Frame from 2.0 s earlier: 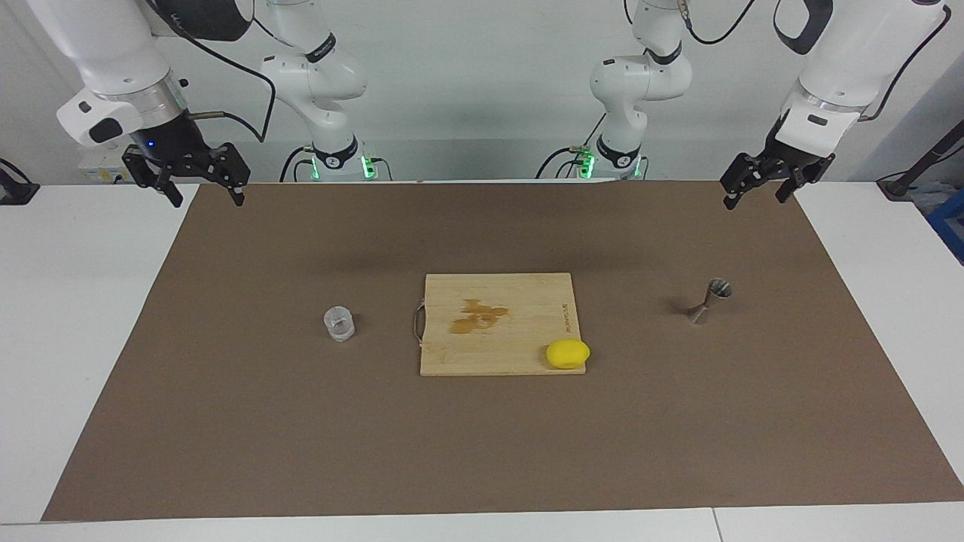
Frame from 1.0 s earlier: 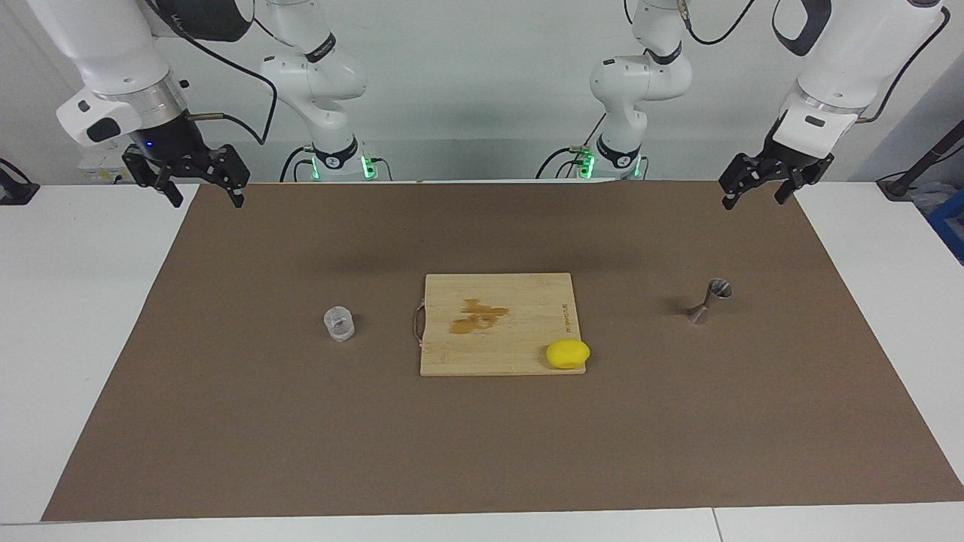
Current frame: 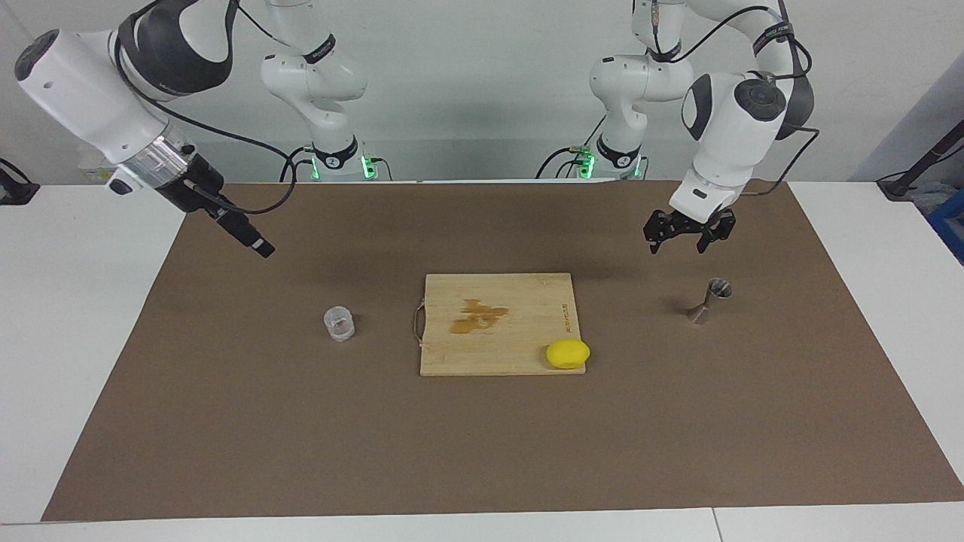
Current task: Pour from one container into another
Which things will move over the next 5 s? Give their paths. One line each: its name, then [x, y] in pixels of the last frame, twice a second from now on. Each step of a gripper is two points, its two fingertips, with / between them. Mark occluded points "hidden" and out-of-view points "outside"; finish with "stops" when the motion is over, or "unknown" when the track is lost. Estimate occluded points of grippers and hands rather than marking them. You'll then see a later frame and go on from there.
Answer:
robot's left gripper: [655, 251]/[699, 250] [650, 250]/[693, 250] [649, 248]/[692, 249] [653, 241]/[696, 258] [703, 242]/[742, 272] [725, 258]/[760, 293] [722, 263]/[748, 300] [714, 269]/[738, 306] [703, 263]/[722, 301] [706, 270]/[727, 307] [703, 274]/[727, 310]
robot's right gripper: [253, 234]/[270, 253] [262, 253]/[252, 280] [271, 254]/[252, 291] [282, 259]/[265, 301] [297, 279]/[283, 321] [310, 286]/[297, 325] [326, 296]/[314, 335] [333, 301]/[322, 339] [337, 303]/[327, 340] [339, 304]/[329, 341] [347, 303]/[338, 341]

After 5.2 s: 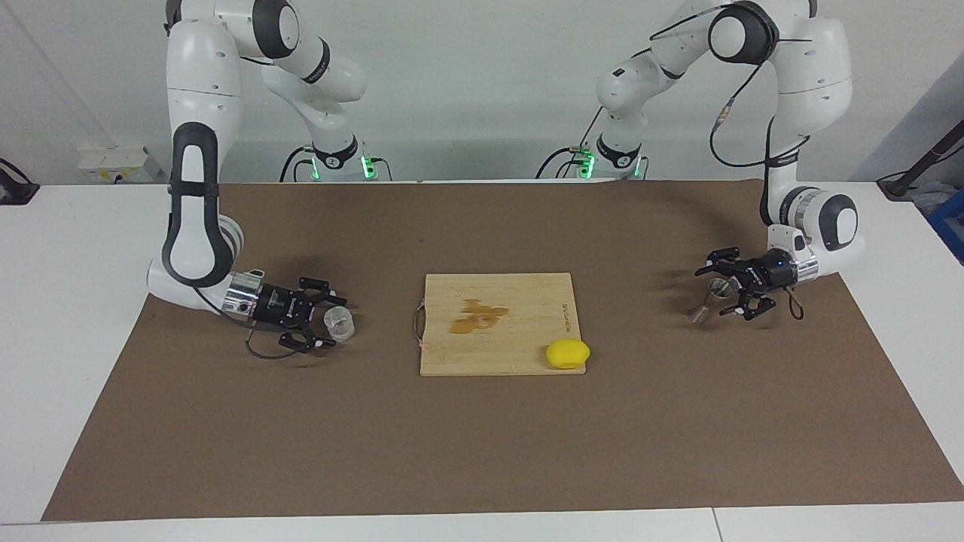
small clear plastic cup: [339, 322] [339, 322] [339, 322] [339, 322] [339, 322] [340, 322] [340, 322] [335, 320] [328, 309] [335, 298] [358, 294]
metal jigger: [711, 300] [711, 300] [711, 300] [712, 301] [712, 303] [696, 302] [646, 293] [583, 282] [531, 280] [494, 284] [480, 293]
robot's left gripper: [700, 275]/[723, 312] [707, 275]/[732, 311] [707, 278]/[729, 309] [707, 282]/[723, 305] [711, 285]/[725, 304] [699, 284]/[711, 304] [649, 277]/[657, 298] [580, 261]/[584, 283] [533, 260]/[538, 281] [480, 265]/[487, 287] [471, 277]/[480, 297]
robot's right gripper: [346, 305]/[337, 342] [347, 308]/[338, 342] [348, 311]/[340, 340] [347, 312]/[339, 341] [347, 313]/[339, 341] [349, 314]/[343, 340] [351, 317]/[346, 337] [350, 318]/[345, 338] [337, 302]/[330, 323] [347, 292]/[340, 314] [367, 291]/[362, 314]

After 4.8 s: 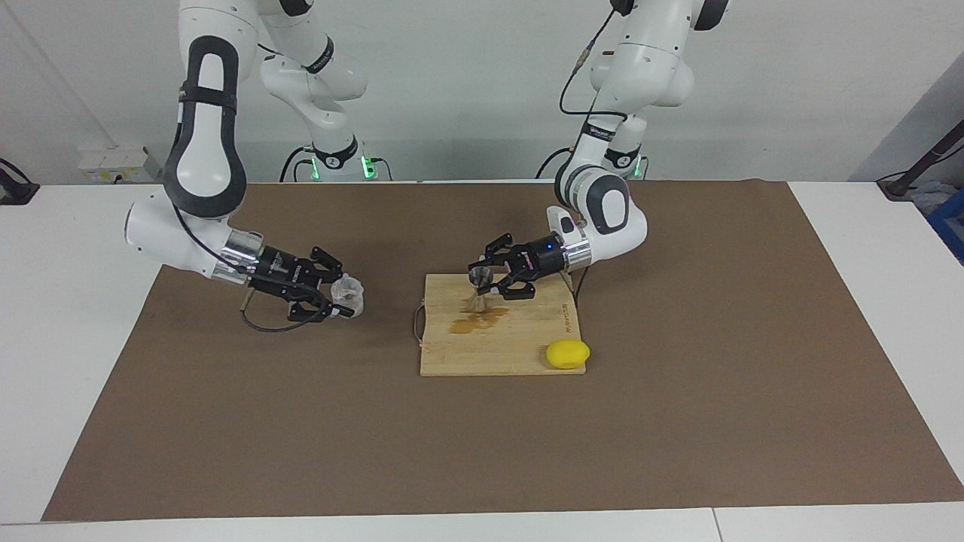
small clear plastic cup: [348, 295] [373, 292] [397, 286] [414, 280] [425, 274] [435, 270] [445, 269] [453, 270] [457, 272] [464, 275] [469, 277]
robot's left gripper: [470, 271]/[479, 292] [472, 281]/[481, 301] [474, 288]/[484, 306] [473, 288]/[484, 307] [476, 281]/[496, 315] [512, 286]/[532, 318] [574, 276]/[594, 308] [639, 259]/[656, 288] [702, 250]/[715, 278] [741, 233]/[749, 265] [757, 194]/[767, 234]
robot's right gripper: [360, 290]/[354, 313] [384, 288]/[381, 310] [407, 280]/[407, 301] [422, 274]/[423, 295] [432, 269]/[434, 289] [439, 264]/[442, 286] [447, 267]/[449, 289] [452, 267]/[455, 289] [452, 270]/[454, 292] [457, 275]/[459, 297] [465, 274]/[467, 296]

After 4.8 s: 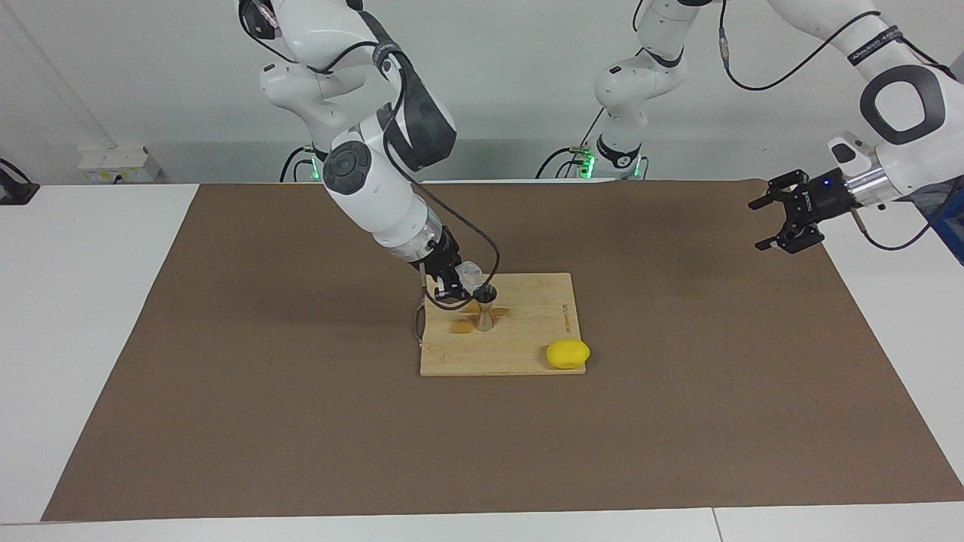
robot's left gripper: [753, 209]/[760, 246] [757, 173]/[777, 215] [734, 140]/[773, 172] [701, 178]/[748, 194] [703, 184]/[752, 191] [720, 190]/[768, 187] [723, 198]/[771, 195] [730, 235]/[778, 233] [727, 232]/[773, 226] stops

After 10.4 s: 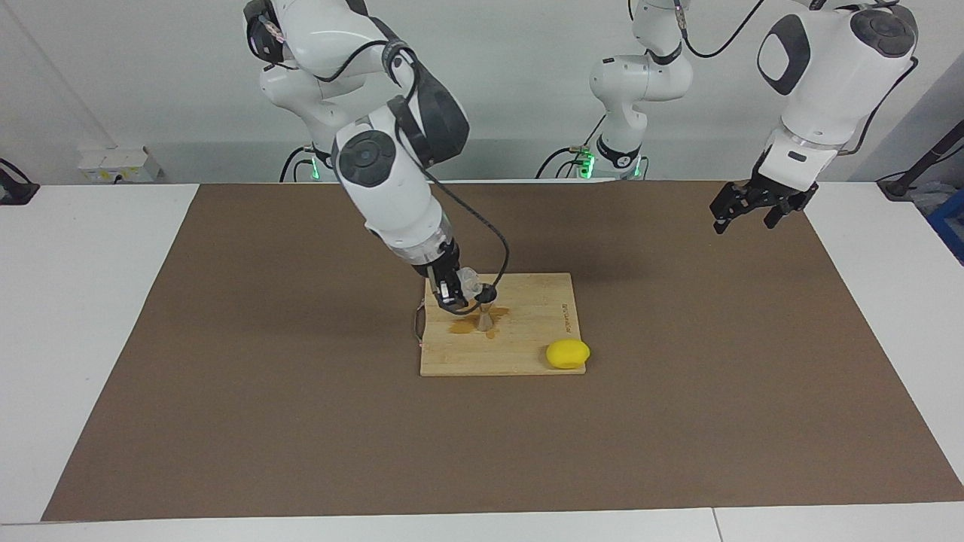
small clear plastic cup: [465, 283] [398, 310] [373, 315] [348, 319] [330, 322] [329, 323] [320, 325] stops
robot's right gripper: [460, 281]/[463, 304] [402, 308]/[400, 333] [361, 314]/[356, 338] [345, 313]/[338, 337] [345, 317]/[340, 338] [339, 318]/[334, 339] [332, 320]/[326, 341] [325, 322]/[319, 341] [327, 322]/[321, 341] [327, 313]/[317, 347] [307, 299]/[303, 332]

